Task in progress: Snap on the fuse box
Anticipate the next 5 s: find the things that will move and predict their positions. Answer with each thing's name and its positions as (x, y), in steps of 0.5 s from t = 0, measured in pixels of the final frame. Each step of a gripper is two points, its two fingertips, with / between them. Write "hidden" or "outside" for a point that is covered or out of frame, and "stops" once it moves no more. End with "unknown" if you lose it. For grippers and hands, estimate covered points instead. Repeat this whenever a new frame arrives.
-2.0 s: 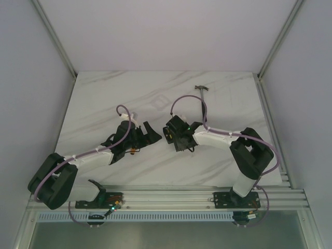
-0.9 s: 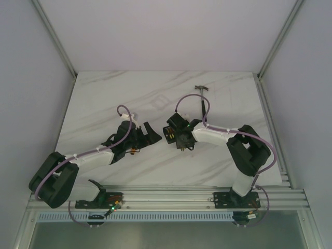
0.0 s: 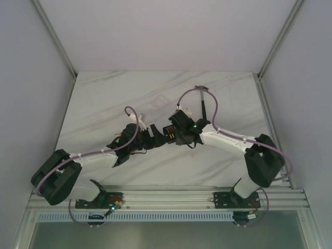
small yellow fuse: hidden hidden hidden hidden hidden (168, 137) (170, 141) (171, 143) (171, 142) (171, 136) hidden
robot's left gripper: (159, 141)/(168, 139) (169, 140)/(174, 140) (170, 139)/(172, 139) (171, 139)/(171, 139) (169, 135)/(169, 135) (169, 135)/(169, 135) (170, 141)/(170, 141) (170, 142)/(170, 142) (170, 143)/(170, 143) (162, 133)/(166, 134) (162, 136)/(168, 135)
robot's right gripper: (178, 142)/(181, 141) (174, 135)/(178, 135) (171, 135)/(175, 136) (170, 136)/(174, 136) (169, 132)/(177, 131) (172, 128)/(178, 122) (171, 138)/(173, 132) (171, 142)/(171, 139) (171, 141)/(171, 141) (173, 132)/(173, 132) (178, 128)/(178, 128)

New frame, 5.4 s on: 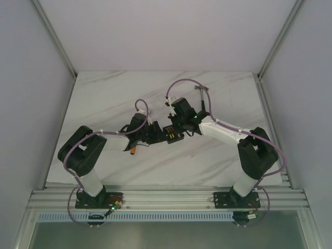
robot's right gripper: (176, 129)/(176, 129) (175, 132)/(175, 132) (175, 133)/(175, 133) (176, 133)/(176, 133) (175, 134)/(175, 134) (174, 133)/(174, 133) stops

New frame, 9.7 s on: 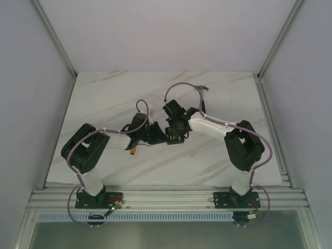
clear plastic cover: (160, 102) (160, 102) (160, 102) (160, 102) (160, 102) (160, 102) (161, 102) (161, 102) (159, 106) (160, 122) (166, 131)
robot's left gripper: (166, 141)/(169, 139) (166, 141)/(169, 140) (166, 142)/(169, 140) (154, 125)/(161, 123) (146, 109)/(151, 104) (150, 110)/(154, 105) (156, 108)/(158, 104) (157, 103)/(157, 102) (154, 107)/(154, 107) (153, 122)/(153, 122) (163, 134)/(163, 134)
robot's right gripper: (176, 137)/(176, 137) (176, 138)/(176, 138) (175, 137)/(175, 137) (180, 130)/(188, 127) (185, 134)/(199, 131) (184, 133)/(198, 130) (184, 133)/(198, 131) (183, 134)/(198, 132) (186, 134)/(201, 132) (180, 141)/(195, 138) (184, 137)/(199, 136)

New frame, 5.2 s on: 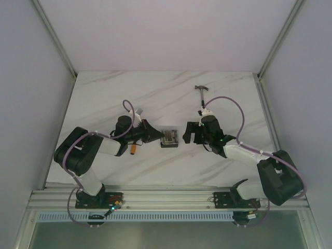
robot's left gripper: (164, 135)/(164, 135) (165, 136)/(165, 136) (159, 139)/(162, 136) (158, 137)/(163, 134) (160, 138)/(164, 136) (160, 137)/(164, 135) (160, 136)/(164, 135) (161, 137)/(165, 136) (160, 138)/(165, 137) (158, 139)/(165, 137) (160, 144)/(165, 143)
robot's right gripper: (184, 137)/(198, 136) (181, 136)/(195, 135) (176, 138)/(189, 137) (174, 133)/(184, 133) (172, 137)/(177, 136) (172, 137)/(176, 137) (171, 139)/(176, 139) (172, 139)/(177, 139) (173, 139)/(178, 139) (173, 139)/(178, 138) (174, 142)/(177, 142)

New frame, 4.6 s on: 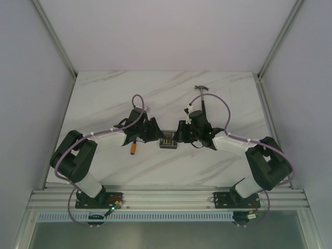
clear plastic cover: (169, 139) (169, 139) (172, 141) (172, 141) (173, 141) (175, 139) (175, 142) (173, 141) (171, 138) stops
small yellow fuse: (170, 142) (170, 142) (173, 144) (174, 144) (175, 143) (177, 141) (177, 143) (176, 142) (174, 139) stops
robot's left gripper: (158, 139)/(164, 137) (160, 145)/(165, 143) (163, 147)/(168, 146) (159, 138)/(164, 136) (163, 138)/(165, 137) (164, 138)/(166, 137) (160, 143)/(166, 141) (163, 137)/(168, 136) (166, 139)/(168, 139) (164, 144)/(167, 143) (154, 138)/(160, 135)
robot's right gripper: (173, 139)/(178, 138) (174, 142)/(177, 142) (176, 142)/(181, 142) (176, 132)/(182, 132) (175, 133)/(179, 133) (175, 128)/(177, 127) (174, 127)/(180, 126) (182, 142)/(188, 143) (178, 144)/(182, 145) (172, 134)/(178, 134) (174, 132)/(181, 132)

